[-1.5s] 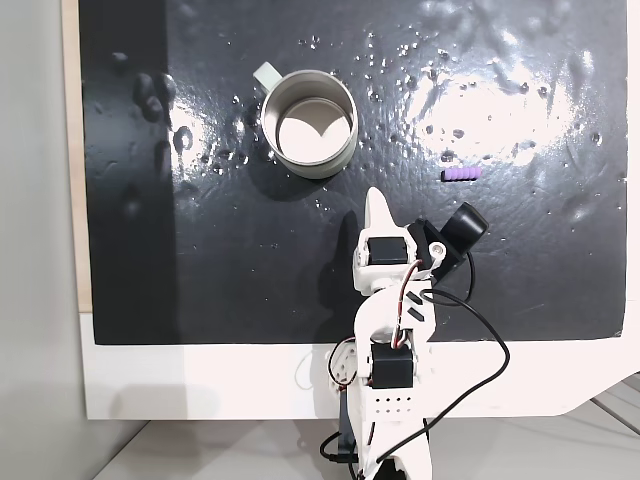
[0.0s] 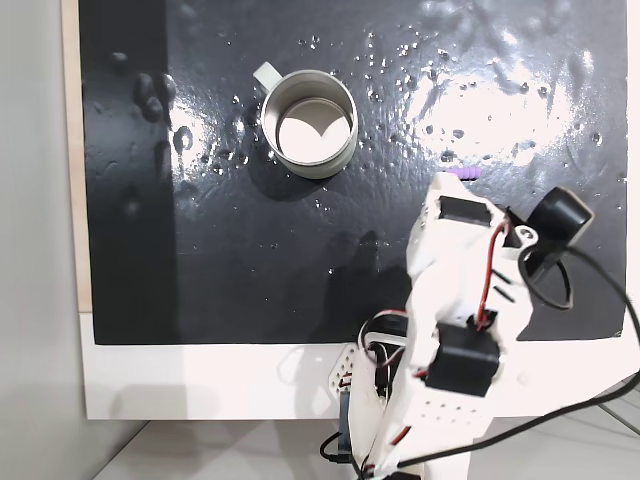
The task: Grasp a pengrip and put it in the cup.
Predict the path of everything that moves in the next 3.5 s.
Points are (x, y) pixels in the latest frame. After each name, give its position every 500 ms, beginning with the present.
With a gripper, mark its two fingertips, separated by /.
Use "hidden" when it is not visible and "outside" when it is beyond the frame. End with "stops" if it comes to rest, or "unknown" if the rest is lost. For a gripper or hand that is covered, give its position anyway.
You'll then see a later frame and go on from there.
purple pen grip: (461, 174) (461, 174) (461, 174) (464, 173) (467, 193) hidden hidden hidden
gripper: (445, 174)/(446, 172) (488, 181)/(504, 147) (469, 186)/(476, 154) (466, 197)/(471, 173) (471, 192)/(471, 190) (501, 165)/(501, 163) (382, 122)/(382, 121) (311, 92)/(310, 91)

